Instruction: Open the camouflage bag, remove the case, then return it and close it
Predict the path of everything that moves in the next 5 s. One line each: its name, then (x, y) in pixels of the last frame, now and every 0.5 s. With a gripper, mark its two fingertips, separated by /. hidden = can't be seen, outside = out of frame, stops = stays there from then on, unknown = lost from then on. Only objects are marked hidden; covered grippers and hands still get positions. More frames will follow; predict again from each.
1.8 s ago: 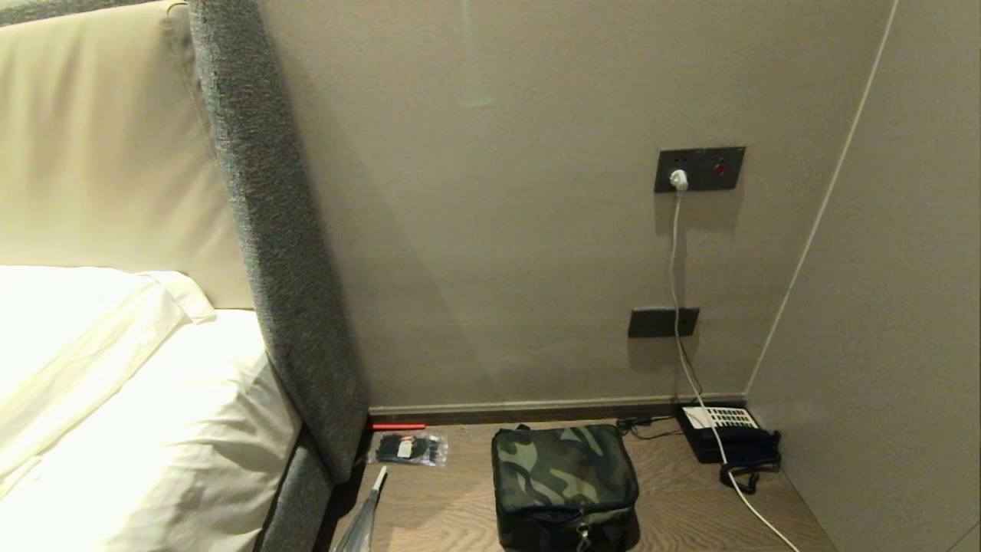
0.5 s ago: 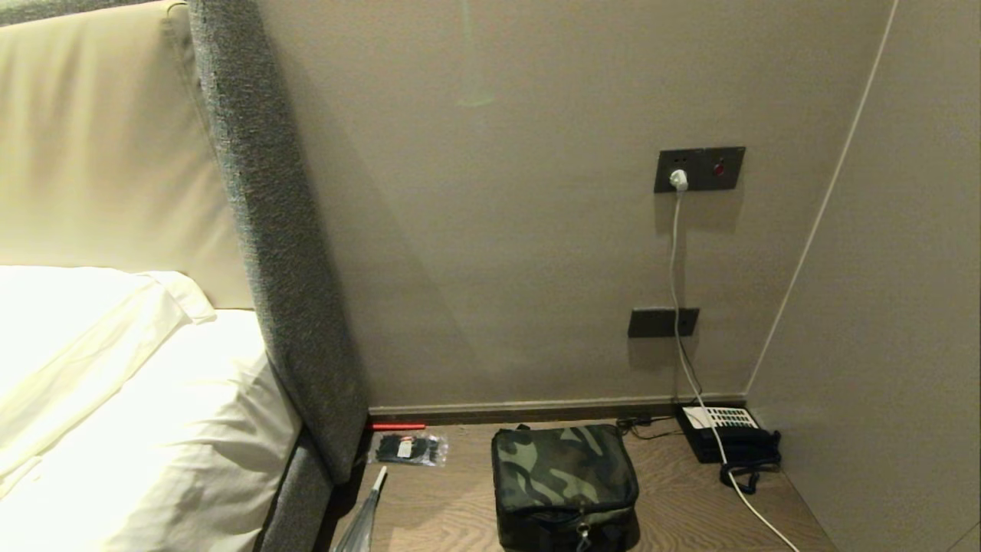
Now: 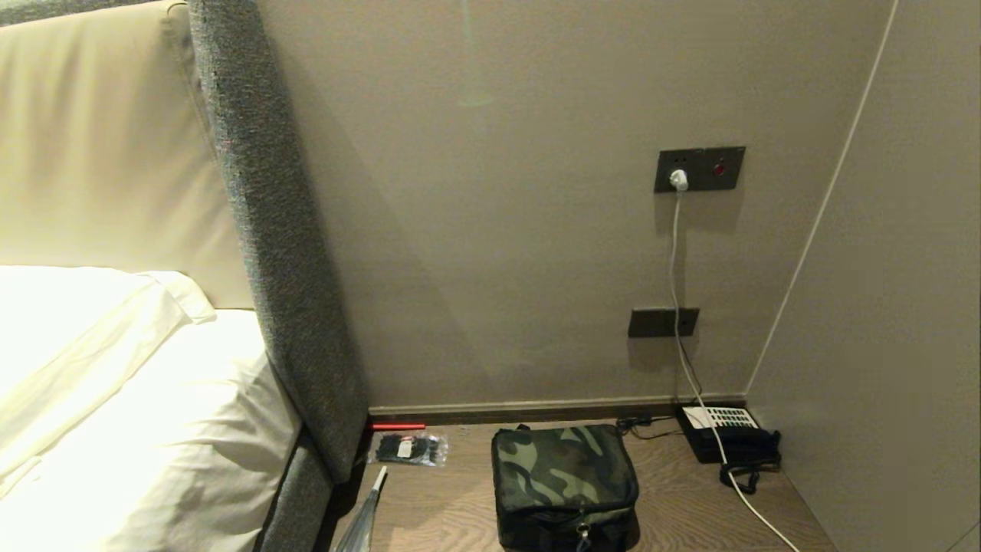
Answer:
camouflage bag: (564, 491) (564, 491) (564, 491) (564, 491) (564, 477) (564, 461) (565, 441) (564, 433) (562, 430) (560, 426) (561, 405)

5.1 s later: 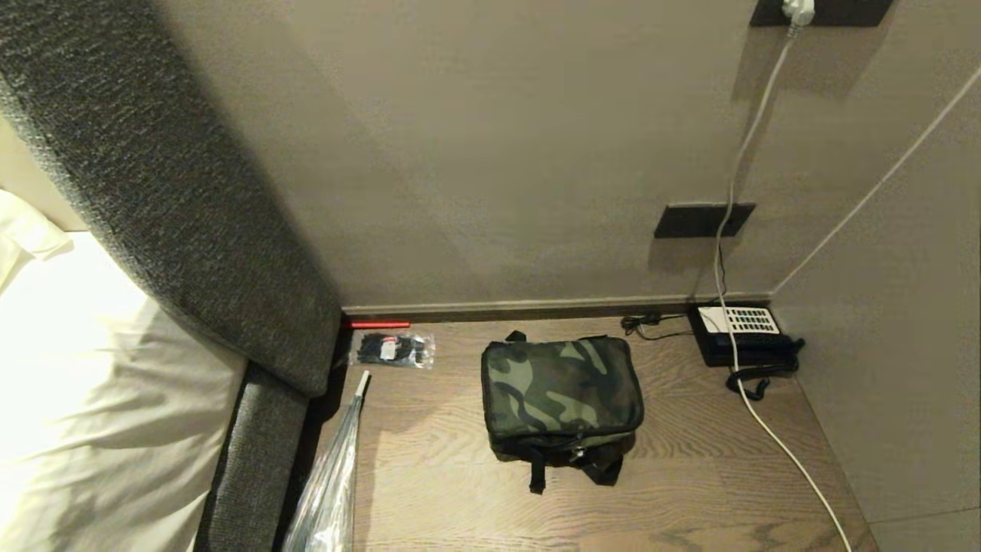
camouflage bag: (561, 402) (564, 382) (567, 362) (571, 343) (577, 324) (582, 313) stops
robot's right gripper: outside outside outside outside outside outside outside outside outside (890, 391)/(892, 391) (681, 391)/(683, 391)

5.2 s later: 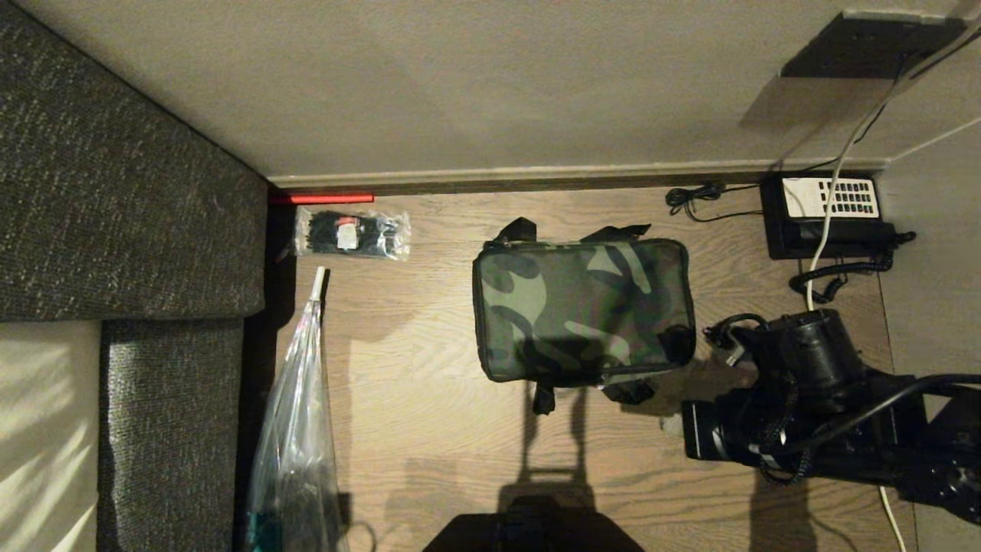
robot's right gripper: (658, 406)/(659, 406) (621, 403)/(628, 403) (582, 390)/(618, 380) (566, 392)/(611, 377) (563, 392)/(612, 372) (579, 389)/(629, 367) (575, 386)/(626, 366) (573, 406)/(620, 383) (564, 391)/(611, 371) (563, 386)/(611, 367) (575, 377)/(600, 367)

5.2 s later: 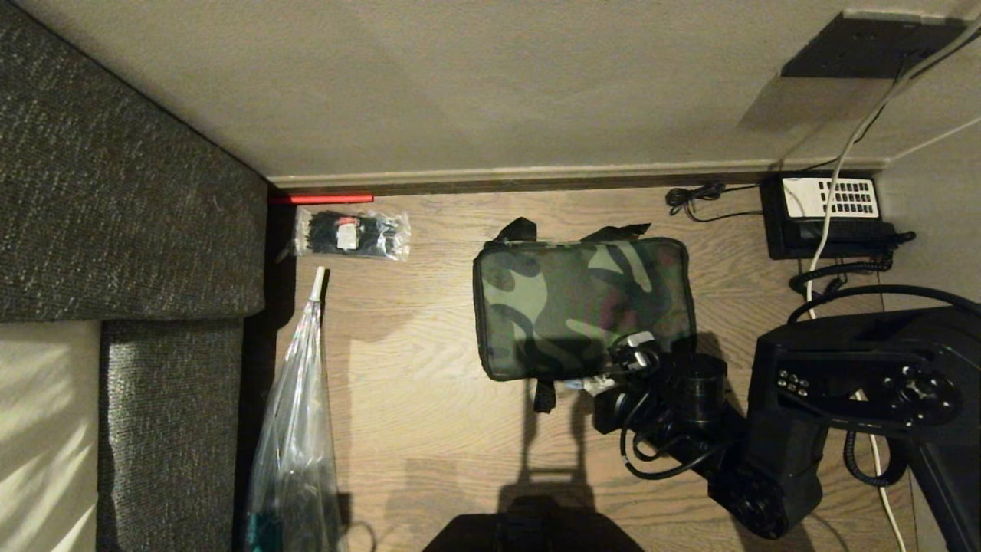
robot's right gripper: (586, 372)/(589, 371) (590, 378)/(591, 377) (601, 393)/(602, 392) (611, 386)/(612, 385) (631, 381)/(632, 381) (642, 382)/(643, 381) (648, 381)/(649, 380) (665, 377)/(666, 377) (684, 377)/(685, 377) (699, 360)/(701, 360) (706, 356)/(707, 355)

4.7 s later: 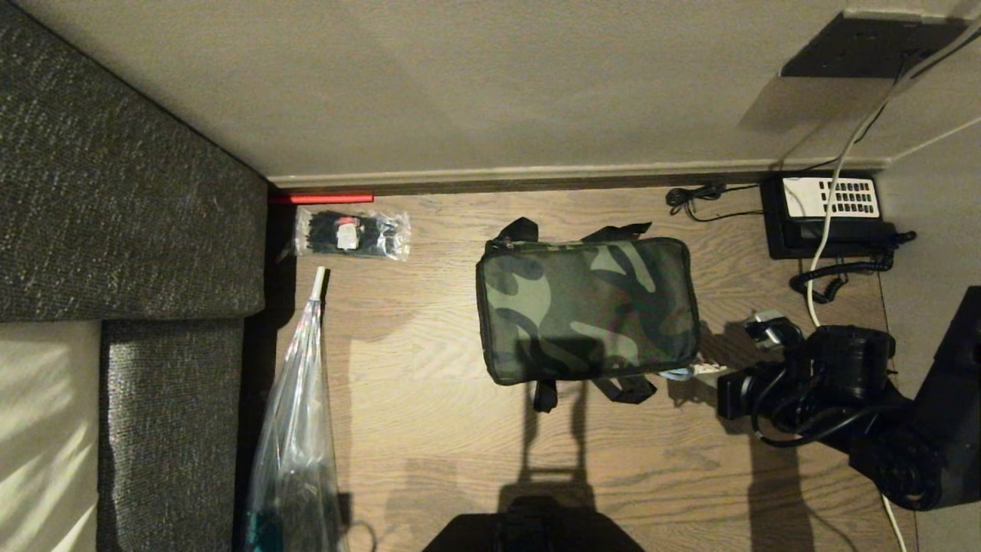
robot's right gripper: (702, 357)/(703, 357) (707, 355)/(708, 355) (708, 351)/(710, 351) (708, 340)/(709, 339) (708, 327)/(709, 327) (706, 318)/(708, 318) (704, 311)/(705, 311) (702, 301)/(703, 301) (701, 296)/(702, 295) (699, 291)/(700, 291) (698, 285)/(699, 285)

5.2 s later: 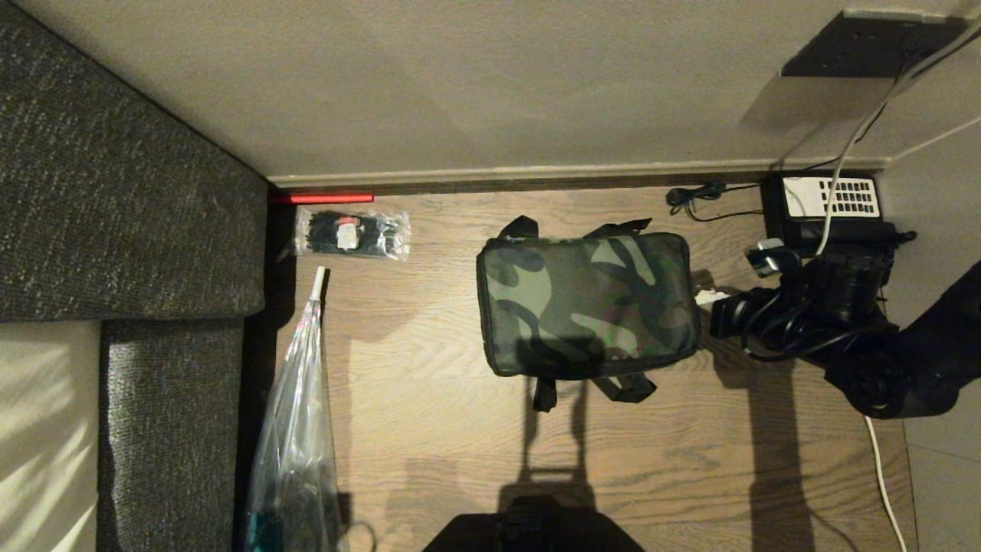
robot's right gripper: (698, 282)/(699, 282) (700, 273)/(701, 273) (699, 266)/(700, 266) (698, 256)/(699, 256) (696, 245)/(697, 244) (694, 235)/(695, 234) (693, 226)/(695, 225) (692, 216)/(693, 216) (692, 213)/(693, 213) (680, 229)/(702, 226) (674, 263)/(711, 255)

